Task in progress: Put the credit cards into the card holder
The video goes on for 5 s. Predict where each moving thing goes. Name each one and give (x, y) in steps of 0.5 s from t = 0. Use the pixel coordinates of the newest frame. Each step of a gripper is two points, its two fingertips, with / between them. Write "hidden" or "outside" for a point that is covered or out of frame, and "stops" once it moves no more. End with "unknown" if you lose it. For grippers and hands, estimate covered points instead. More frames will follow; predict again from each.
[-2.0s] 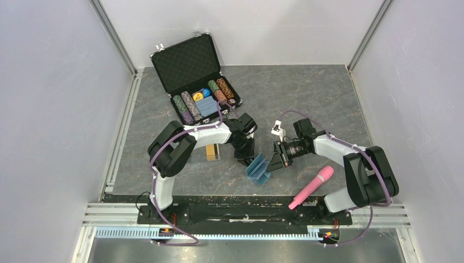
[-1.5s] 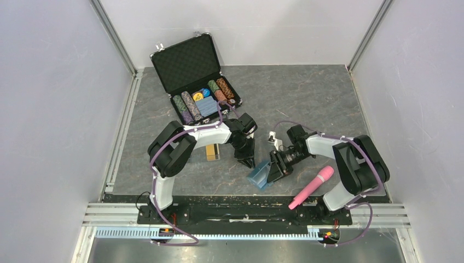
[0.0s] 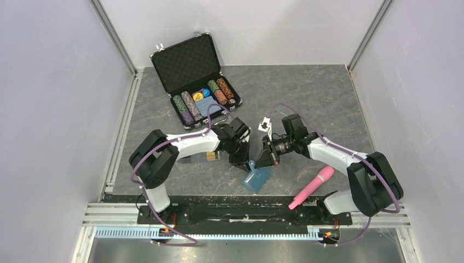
blue card holder: (257, 178) (259, 181) (259, 182) (258, 182) (254, 182) (253, 188) (253, 193) hidden (249, 172) (248, 168) (256, 165)
robot's left gripper: (250, 170)/(250, 170) (247, 172)/(249, 172) (234, 167)/(242, 168) (253, 171)/(261, 174) (252, 182)/(262, 188) (247, 186)/(258, 197) (246, 189)/(256, 203) (243, 180)/(252, 195) (241, 182)/(243, 184) (240, 178)/(240, 178) (249, 162)/(249, 162)
robot's right gripper: (254, 167)/(254, 167) (256, 170)/(261, 166) (263, 166)/(271, 162) (266, 171)/(272, 169) (263, 176)/(264, 176) (263, 182)/(263, 182) (264, 188)/(264, 188) (258, 177)/(258, 177) (256, 174)/(256, 174) (255, 161)/(263, 164) (261, 145)/(271, 147)

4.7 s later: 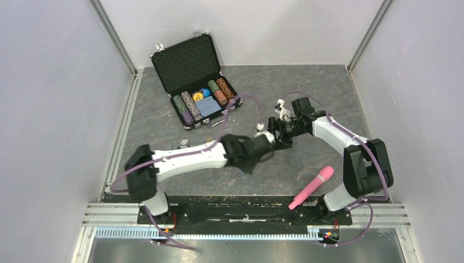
blue card holder: (248, 163) (263, 166) (252, 161) (252, 161) (252, 162) (252, 162) (255, 162) stops
robot's left gripper: (248, 166)/(248, 166) (257, 169)/(257, 169) (236, 163)/(248, 164) (238, 162)/(248, 163) (240, 163)/(246, 163) (239, 163)/(245, 163) (240, 162)/(248, 164) (243, 159)/(252, 161) (253, 150)/(263, 152) (261, 155)/(265, 156) (261, 158)/(261, 158)
robot's right gripper: (260, 147)/(270, 149) (262, 146)/(273, 148) (264, 149)/(275, 150) (265, 155)/(274, 156) (256, 153)/(260, 153) (258, 156)/(259, 156) (259, 159)/(260, 159) (262, 151)/(264, 151) (267, 153)/(268, 153) (268, 158)/(269, 158) (269, 158)/(269, 158)

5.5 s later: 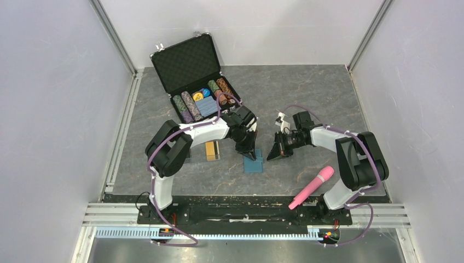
robot's right gripper: (267, 159)/(267, 159) (259, 157)/(259, 157) (255, 159)/(255, 159) (256, 159)/(256, 159) (257, 160)/(257, 160) (256, 160)/(256, 160) (256, 160)/(256, 160) (252, 154)/(252, 154) stops

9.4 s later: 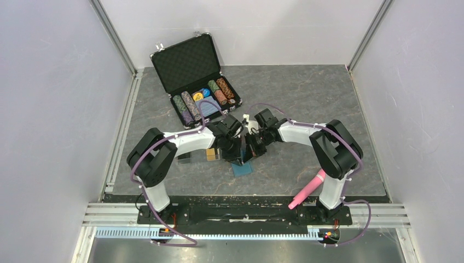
robot's right gripper: (245, 162)/(245, 162) (245, 160)/(245, 160) (244, 159)/(244, 159) (244, 157)/(244, 157) (243, 157)/(243, 157) (243, 158)/(243, 158) (243, 154)/(243, 154) (243, 156)/(243, 156) (244, 152)/(244, 152) (242, 149)/(242, 149) (242, 156)/(242, 156)

